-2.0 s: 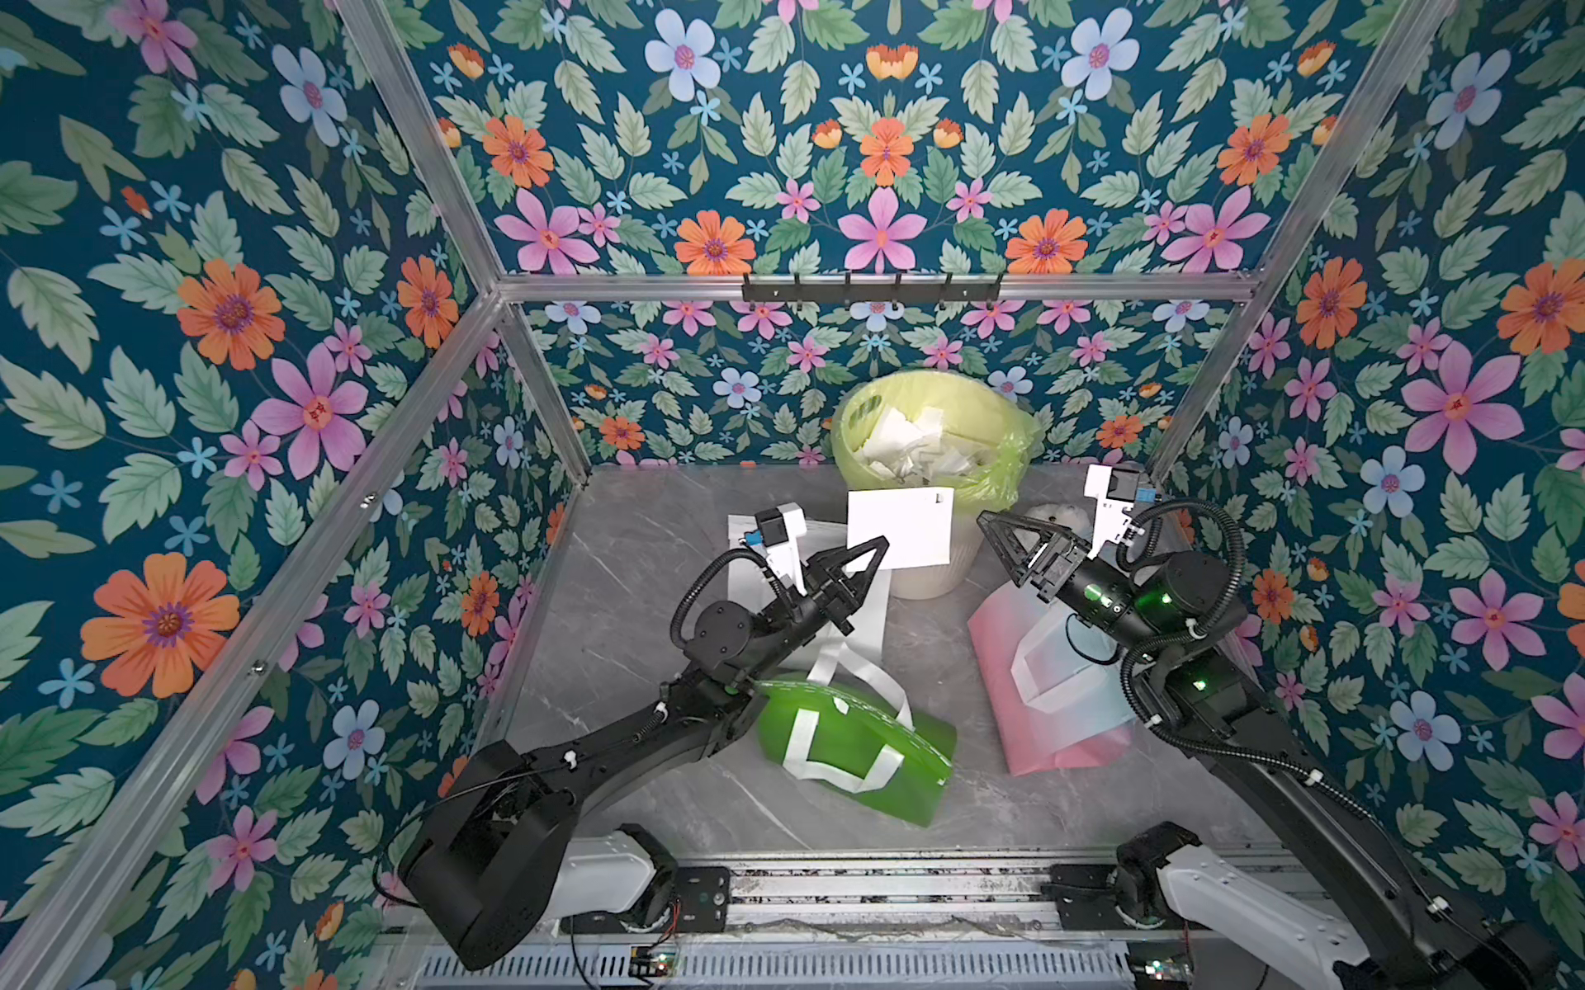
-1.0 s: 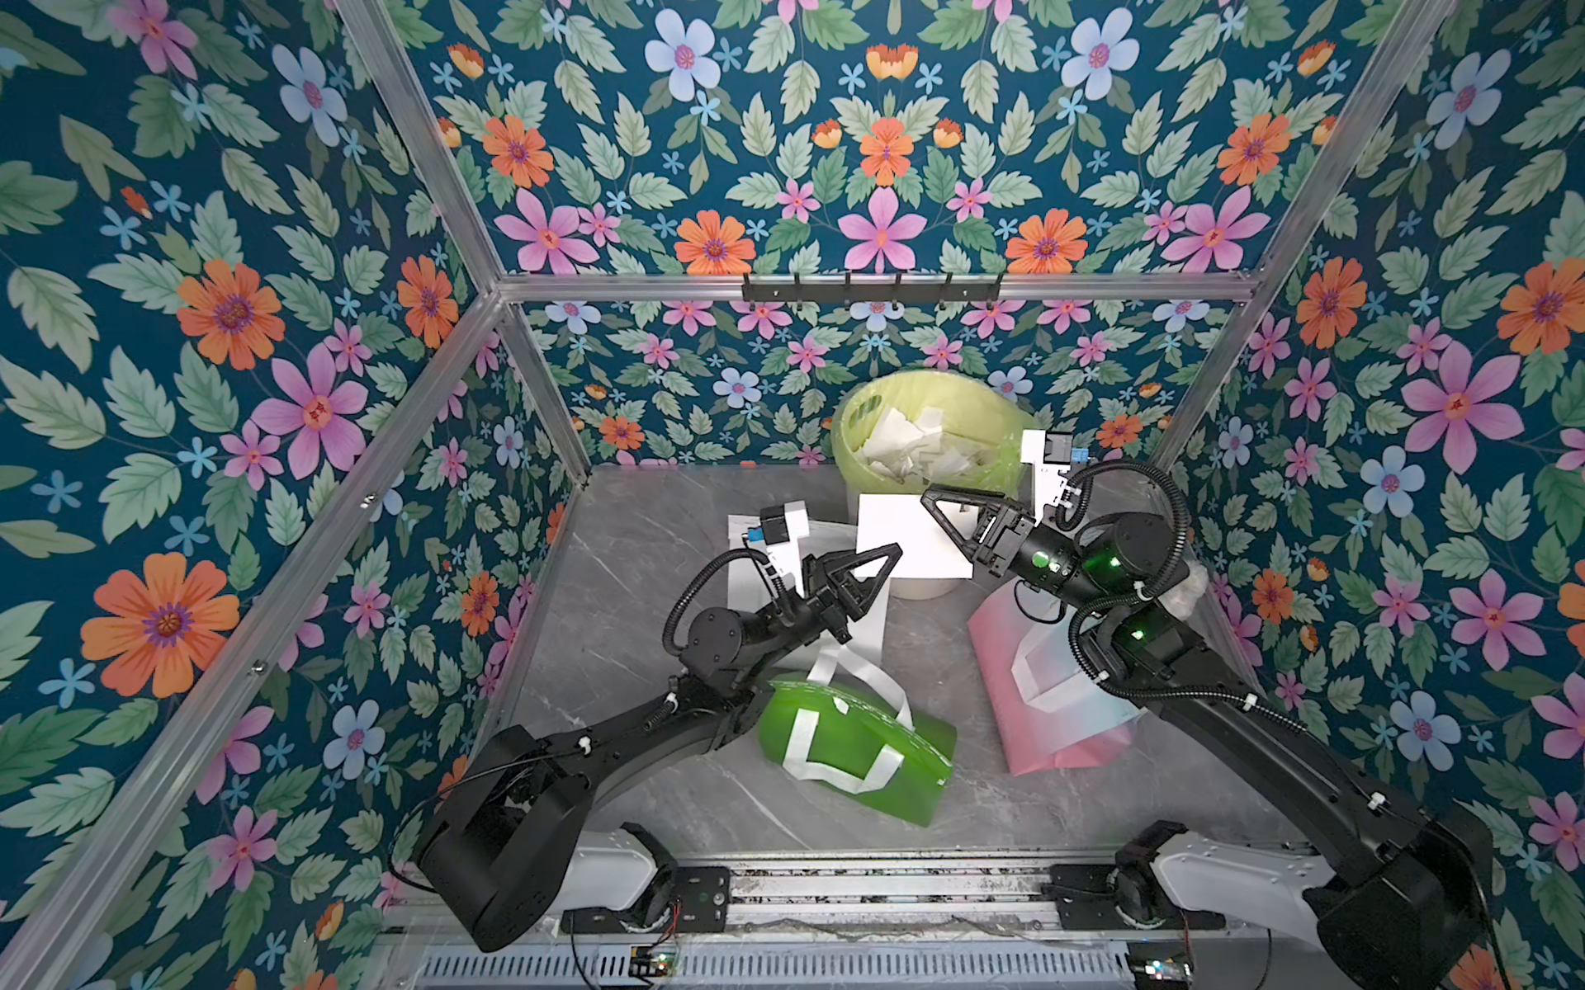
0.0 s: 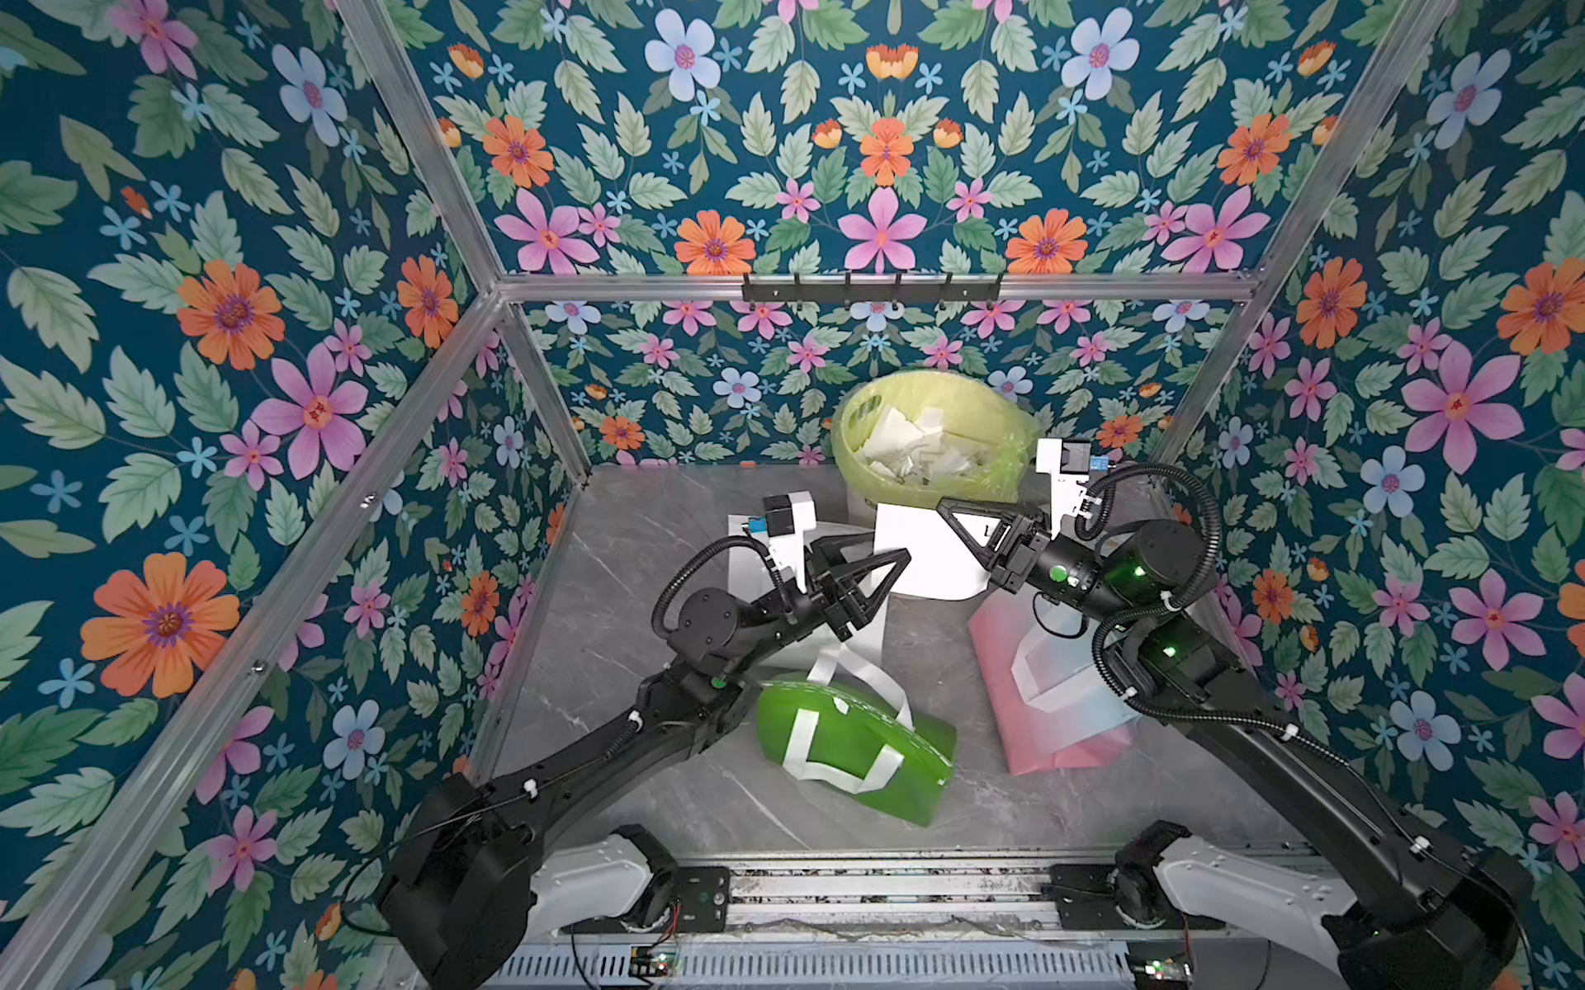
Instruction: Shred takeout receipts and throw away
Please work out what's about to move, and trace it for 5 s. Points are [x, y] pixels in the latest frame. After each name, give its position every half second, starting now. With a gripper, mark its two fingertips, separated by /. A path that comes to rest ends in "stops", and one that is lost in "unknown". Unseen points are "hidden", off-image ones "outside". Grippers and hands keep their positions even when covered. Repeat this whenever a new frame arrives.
white paper receipt: [931, 549] [961, 582] [963, 596] [956, 593] [946, 584] [939, 582] [934, 574] [923, 542] [927, 539] [941, 544] [944, 544]
robot's left gripper: [895, 534]/[907, 553] [871, 514]/[913, 554] [888, 520]/[920, 576] [917, 537]/[937, 593] [934, 562]/[939, 582] [936, 573]/[939, 584] [932, 575]/[932, 576] [915, 554]/[915, 555] [904, 546]/[905, 547] [916, 525]/[916, 526] [940, 533]/[940, 534]
robot's right gripper: [940, 503]/[941, 502] [965, 539]/[966, 538] [961, 554]/[962, 553] [955, 551]/[956, 549] [940, 542]/[941, 540] [928, 538]/[929, 536] [921, 532]/[922, 530] [925, 504]/[927, 503] [979, 472]/[981, 472] [973, 495]/[975, 494] [956, 486]/[957, 486]

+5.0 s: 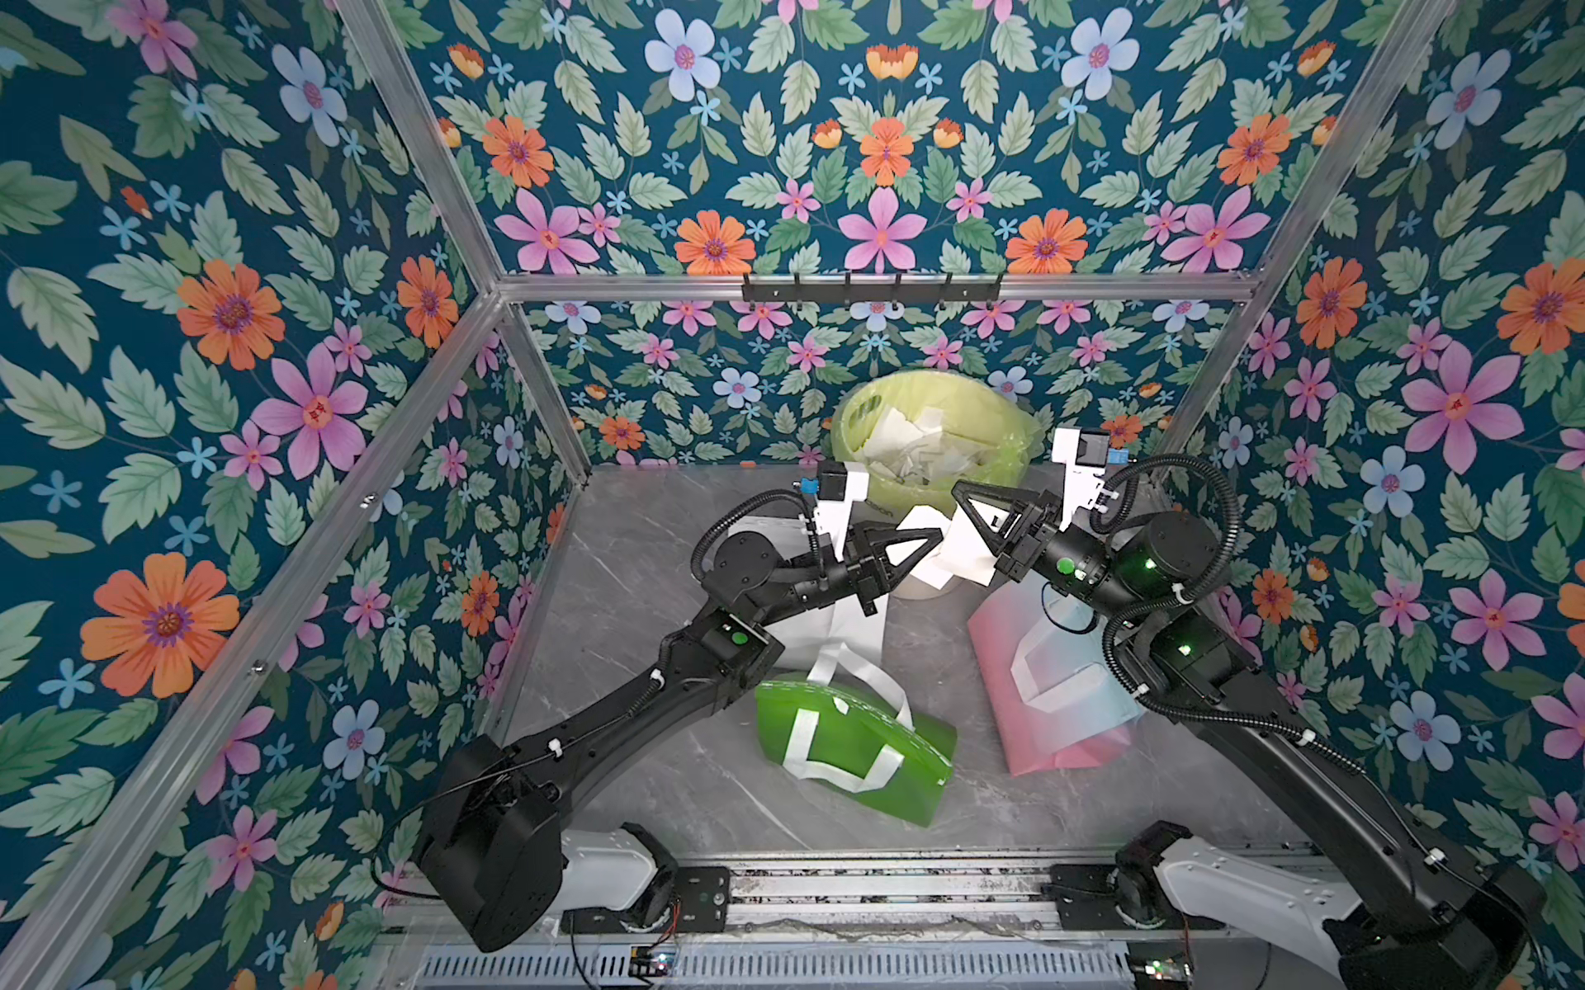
white paper receipt: [944, 544] [946, 549] [951, 552] [948, 552] [948, 552] [944, 555] [940, 561] [941, 566] [936, 558] [923, 539] [910, 494]
robot's left gripper: [940, 533]/[940, 534] [943, 532]/[944, 534] [949, 529]/[950, 531] [953, 529]/[955, 534] [961, 534]/[963, 538] [954, 540]/[954, 541] [951, 556]/[951, 556] [953, 560]/[953, 561] [947, 551]/[947, 551] [929, 527]/[930, 528] [925, 475]/[925, 475]
robot's right gripper: [956, 486]/[957, 486] [959, 485]/[960, 484] [959, 488]/[961, 487] [957, 487]/[959, 486] [956, 485]/[958, 484] [960, 502]/[980, 487] [946, 532]/[975, 504] [937, 530]/[947, 518] [930, 517]/[931, 516] [948, 497]/[949, 497] [998, 471]/[1000, 471]

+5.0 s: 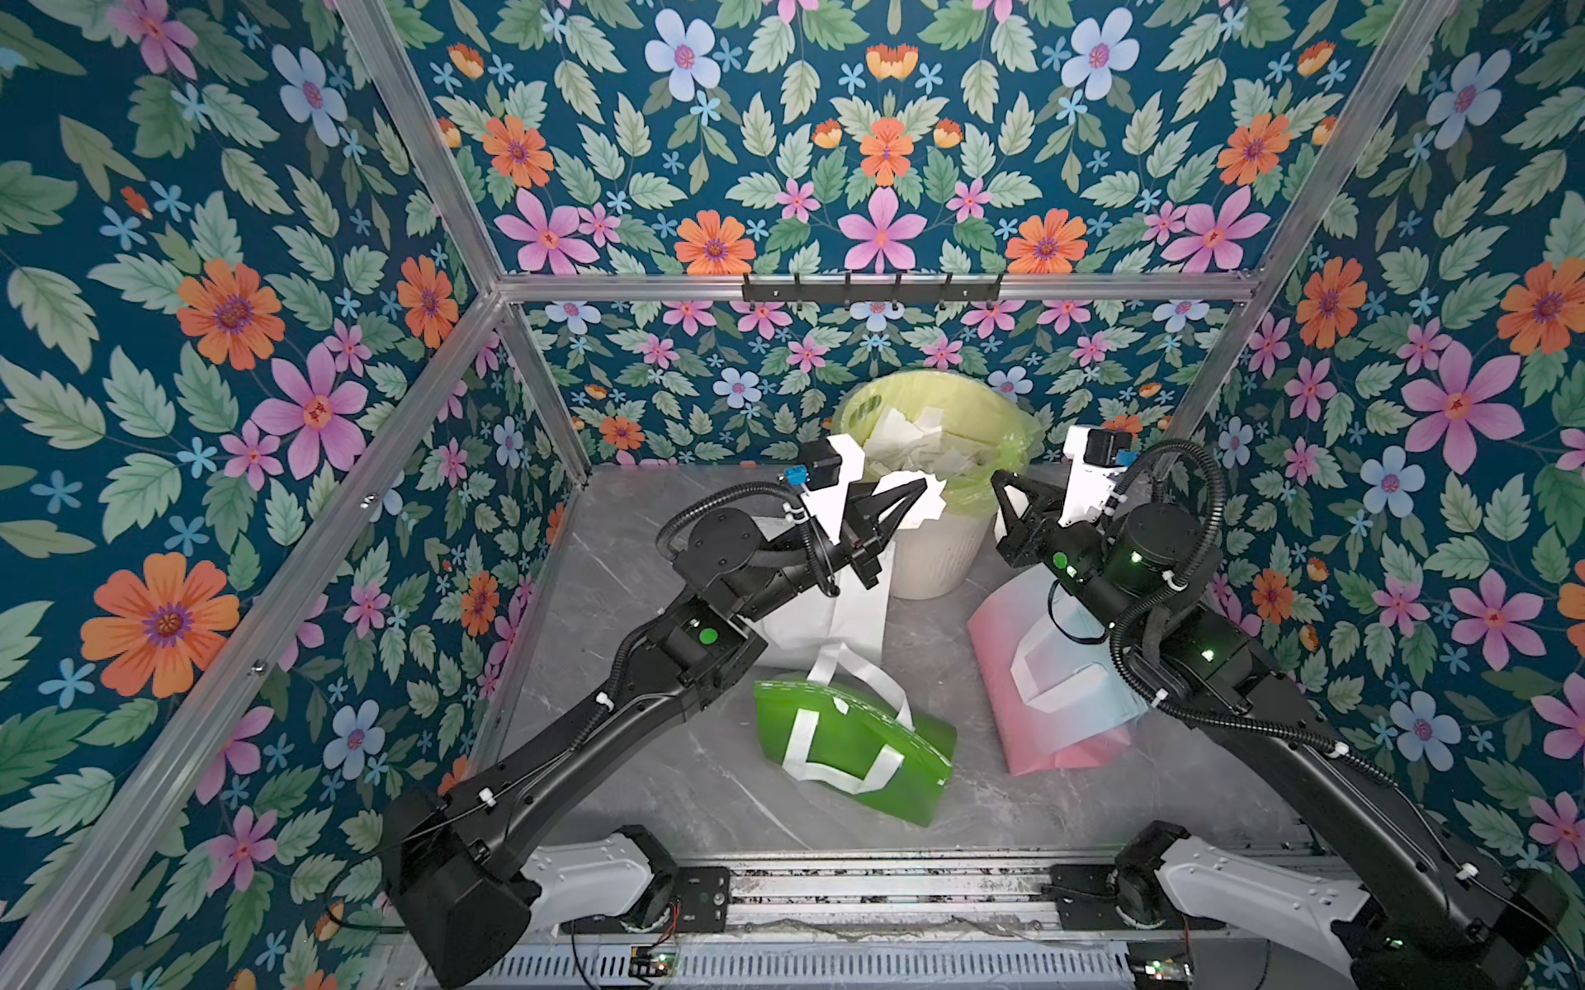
white paper receipt: [909, 500] [921, 413] [912, 432] [916, 442] [921, 452] stops
robot's left gripper: [924, 482]/[924, 483] [930, 393]/[931, 393] [918, 399]/[924, 402] [908, 394]/[930, 402] [919, 387]/[920, 388] [897, 364]/[915, 369] [830, 364]/[879, 381] [650, 464]/[723, 457] [588, 571]/[652, 545] [589, 622]/[651, 601] [606, 612]/[667, 595]
robot's right gripper: [995, 476]/[997, 475] [988, 403]/[990, 403] [949, 388]/[952, 388] [935, 385]/[965, 386] [941, 393]/[950, 395] [930, 393]/[948, 398] [1001, 393]/[1040, 393] [1158, 450]/[1228, 472] [1166, 537]/[1227, 569] [1101, 604]/[1163, 625] [1075, 603]/[1133, 618]

